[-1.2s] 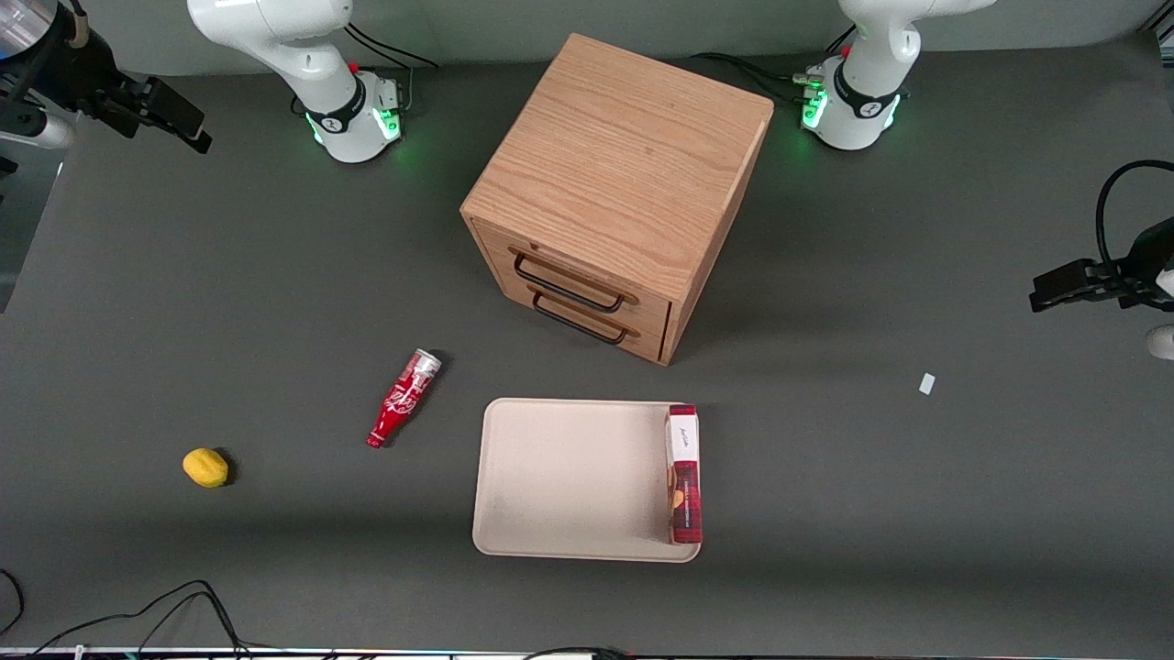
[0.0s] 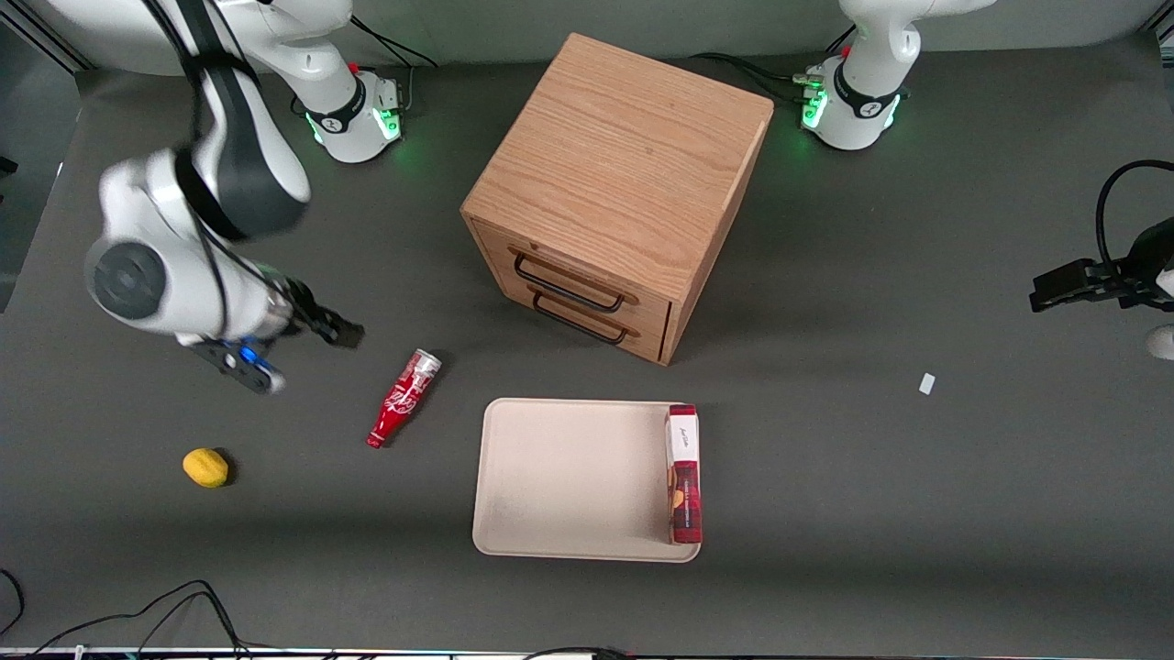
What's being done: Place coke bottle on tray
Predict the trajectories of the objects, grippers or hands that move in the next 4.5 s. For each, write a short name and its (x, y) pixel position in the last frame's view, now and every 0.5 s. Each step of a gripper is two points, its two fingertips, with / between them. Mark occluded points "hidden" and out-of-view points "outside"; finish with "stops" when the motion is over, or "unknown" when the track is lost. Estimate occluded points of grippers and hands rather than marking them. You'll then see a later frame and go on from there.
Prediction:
red coke bottle: (405, 396) (405, 396) (405, 396) (411, 402) (428, 434) (454, 450) (481, 463) (504, 473) stops
left gripper: (354, 345)/(361, 330) (404, 402)/(413, 389) (417, 409)/(425, 396) (423, 414)/(432, 401) (447, 436)/(453, 423) (474, 452)/(479, 439) (502, 465)/(507, 453) (509, 468)/(513, 455) (403, 399)/(408, 382) (259, 282)/(262, 260)

